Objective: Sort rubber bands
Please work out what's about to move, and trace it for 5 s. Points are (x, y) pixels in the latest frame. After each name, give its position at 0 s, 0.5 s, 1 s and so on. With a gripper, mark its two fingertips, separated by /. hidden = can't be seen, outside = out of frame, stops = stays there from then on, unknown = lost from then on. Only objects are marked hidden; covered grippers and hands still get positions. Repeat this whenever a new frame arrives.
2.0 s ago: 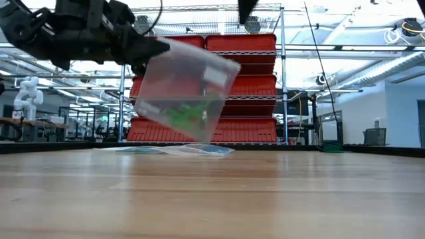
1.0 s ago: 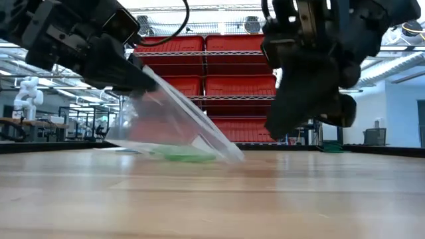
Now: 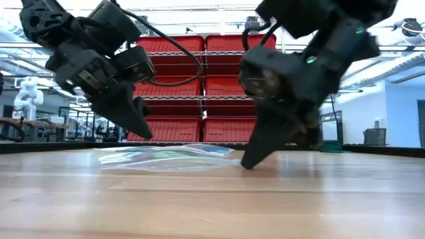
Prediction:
clear zip bag with green rubber bands: (171, 161) (157, 157) (159, 158) (176, 159) (189, 160) (198, 161) (213, 146) (226, 128) (226, 124) stops
robot's left gripper: (150, 139)/(147, 138) (139, 126)/(137, 125) (162, 144)/(162, 144) (142, 158)/(141, 157) (137, 148)/(137, 148) (161, 135)/(161, 135) (177, 110)/(177, 109) (191, 91)/(190, 84) (195, 94)/(194, 88) (195, 89)/(195, 89) (194, 90)/(194, 90)
robot's right gripper: (245, 166)/(245, 166) (249, 129)/(249, 129) (203, 121)/(203, 121) (207, 166)/(207, 166) (242, 113)/(242, 114) (222, 156)/(232, 164) (225, 119)/(225, 119) (226, 84)/(226, 84) (224, 84)/(224, 84) (218, 77)/(219, 79) (208, 66)/(211, 73)

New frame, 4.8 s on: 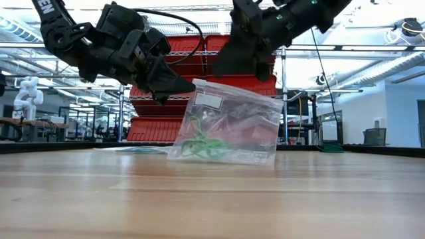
clear zip bag with green rubber bands: (227, 123) (227, 123) (225, 124) (219, 126) (213, 124) (214, 124) (215, 125) (214, 125) (209, 121) (204, 118) (202, 119)
robot's left gripper: (194, 90)/(194, 89) (194, 90)/(194, 90) (195, 89)/(195, 89) (196, 85)/(196, 85) (197, 86)/(195, 80) (197, 83)/(194, 75) (201, 86)/(199, 79) (203, 87)/(203, 86) (206, 81)/(206, 81) (205, 74)/(205, 74) (202, 79)/(202, 79)
robot's right gripper: (209, 66)/(213, 73) (206, 66)/(208, 72) (200, 83)/(201, 85) (211, 93)/(211, 93) (206, 82)/(206, 82) (208, 84)/(208, 84) (209, 84)/(209, 85) (209, 84)/(209, 84) (222, 96)/(222, 96) (260, 121)/(260, 121) (252, 109)/(253, 111)

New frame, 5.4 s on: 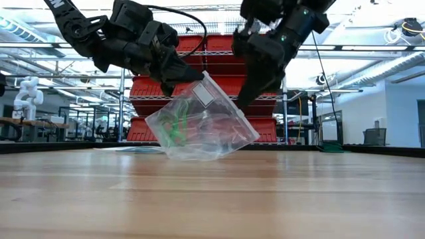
clear zip bag with green rubber bands: (201, 120) (199, 122) (198, 125) (200, 135) (223, 155) (293, 159) (299, 159) (345, 159) (354, 159) stops
robot's left gripper: (203, 78)/(203, 78) (203, 77)/(203, 77) (202, 78)/(202, 78) (198, 96)/(198, 93) (197, 94)/(198, 88) (195, 89)/(196, 82) (191, 93)/(193, 86) (188, 94)/(190, 87) (186, 98)/(187, 94) (176, 85)/(176, 85) (174, 79)/(174, 79)
robot's right gripper: (237, 105)/(239, 108) (238, 111)/(238, 112) (258, 126)/(258, 126) (256, 121)/(259, 125) (211, 153)/(212, 153) (321, 135)/(321, 135) (295, 144)/(295, 144) (349, 159)/(349, 159) (327, 128)/(327, 128) (232, 138)/(232, 138) (247, 164)/(247, 164)

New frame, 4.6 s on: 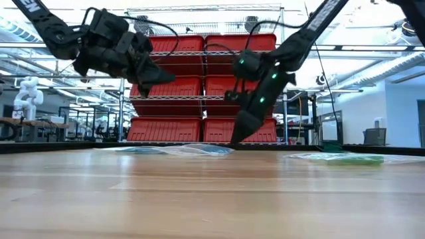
clear zip bag with blue rubber bands: (194, 149) (189, 149) (161, 155) (177, 155) (196, 155) (190, 156) (190, 156) (191, 146) (200, 101) (205, 38) (203, 8)
robot's left gripper: (175, 80)/(175, 80) (175, 78)/(175, 78) (175, 73)/(175, 73) (168, 38)/(168, 38) (167, 51)/(167, 51) (156, 47)/(156, 47) (146, 38)/(146, 38) (147, 39)/(147, 38) (150, 44)/(150, 43) (148, 20)/(148, 19) (148, 16)/(145, 9)
robot's right gripper: (230, 145)/(230, 145) (244, 163)/(244, 163) (187, 108)/(187, 108) (169, 153)/(169, 153) (229, 167)/(229, 167) (200, 125)/(201, 125) (176, 150)/(180, 153) (180, 155)/(180, 155) (201, 62)/(201, 62) outside outside

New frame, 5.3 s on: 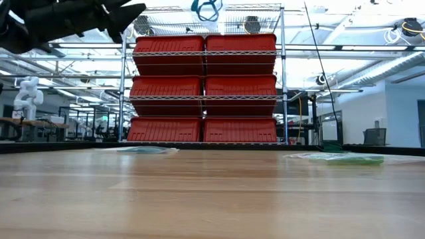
clear zip bag with blue rubber bands: (206, 3) (207, 3) (211, 1) (206, 2) (203, 3) (205, 2) (206, 2) (205, 2) (207, 1) (206, 12) (202, 59)
robot's left gripper: (148, 8)/outside outside outside outside outside outside outside outside outside outside (178, 40)/(178, 40)

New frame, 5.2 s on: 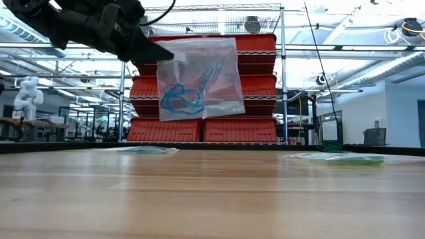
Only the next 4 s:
clear zip bag with blue rubber bands: (200, 78) (197, 83) (192, 87) (182, 85) (165, 74) (161, 77) (178, 73) (197, 111) (212, 144)
robot's left gripper: (173, 57)/(173, 57) (170, 62)/(170, 62) (169, 63)/(169, 63) (167, 52)/(167, 52) (160, 39)/(160, 39) (157, 42)/(157, 42) (157, 43)/(157, 43) (177, 50)/(177, 50) (188, 136)/(188, 136)
robot's right gripper: outside (159, 35)/(164, 39) (156, 47)/(157, 48) (168, 46)/(168, 46) (196, 58)/(196, 58) (215, 73)/(215, 73) (232, 61)/(233, 62) (262, 27)/(264, 30) (260, 31)/(261, 34)

